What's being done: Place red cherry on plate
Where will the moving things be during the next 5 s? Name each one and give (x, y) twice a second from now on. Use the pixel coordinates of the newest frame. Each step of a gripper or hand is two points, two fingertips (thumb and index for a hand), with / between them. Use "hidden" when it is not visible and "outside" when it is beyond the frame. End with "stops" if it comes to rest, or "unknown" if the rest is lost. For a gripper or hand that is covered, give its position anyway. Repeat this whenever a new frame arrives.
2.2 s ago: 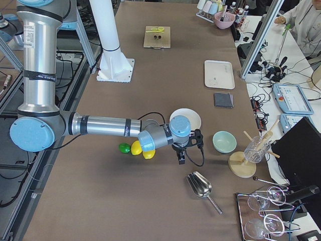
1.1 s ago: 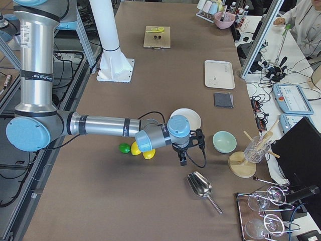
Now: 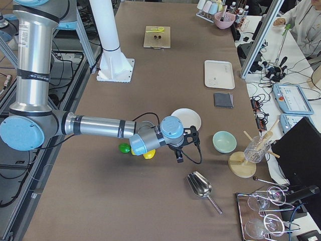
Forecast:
round white plate: (186, 121) (186, 121) (186, 121) (186, 121) (186, 121) (185, 121) (184, 120) (184, 102) (178, 86) (169, 74) (167, 73)
person's hand: (277, 24)/(273, 25) (277, 24)/(273, 25) (277, 24)/(273, 25) (277, 24)/(273, 25) (277, 24)/(273, 26) (277, 25)/(273, 26) (277, 24)/(273, 25) (289, 13)/(286, 14) (293, 8)/(289, 9) stops
robot's left gripper: outside outside outside outside outside outside outside outside/(179, 0) (177, 11)/(178, 14) (170, 24)/(171, 27) (162, 31)/(163, 35)
robot's right gripper: (176, 141)/(180, 157) (179, 135)/(183, 151) (186, 127)/(189, 141) (186, 124)/(189, 137) (184, 128)/(187, 138) (184, 130)/(185, 137) (185, 132)/(185, 133) (188, 117)/(188, 117) (179, 96)/(179, 96) (168, 84)/(168, 84) (163, 79)/(163, 79)

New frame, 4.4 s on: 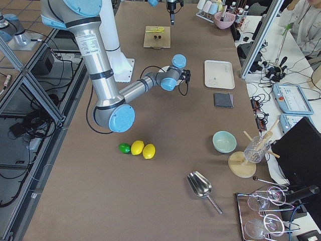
round white plate: (170, 75) (167, 73) (165, 72) stops
pair of dark red cherries: (157, 37) (157, 37) (157, 37) (157, 37) (157, 37) (157, 37) (159, 44) (161, 53) (162, 61) (162, 67) (162, 70)
robot's left gripper: (172, 21)/(173, 24) (164, 30)/(164, 34) (160, 33)/(160, 36) (160, 34)/(160, 37) (160, 35)/(160, 38) (160, 37)/(160, 38) (162, 39)/(162, 39) (166, 47)/(166, 48) (166, 60)/(166, 60) (165, 64)/(165, 65) (168, 58)/(169, 61)
robot's right gripper: (170, 86)/(170, 86) (164, 80)/(164, 80) (162, 78)/(162, 79) (162, 78)/(161, 79) (162, 77)/(162, 80) (163, 72)/(163, 82) (166, 71)/(165, 81) (174, 79)/(173, 90) (177, 95)/(177, 106) (176, 101)/(177, 113) (176, 101)/(176, 113)

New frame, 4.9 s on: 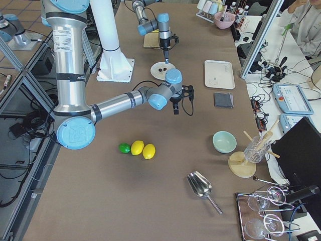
robot's left gripper: (167, 61)/(168, 63) (177, 37)/(178, 41) (186, 11)/(183, 15) outside/(183, 0) outside stops
robot's right gripper: (176, 100)/(176, 113) (176, 108)/(177, 121) (175, 125)/(178, 140) (175, 137)/(178, 152) (174, 143)/(176, 159) (173, 145)/(174, 161) (178, 141)/(179, 157) (179, 142)/(181, 158) stops

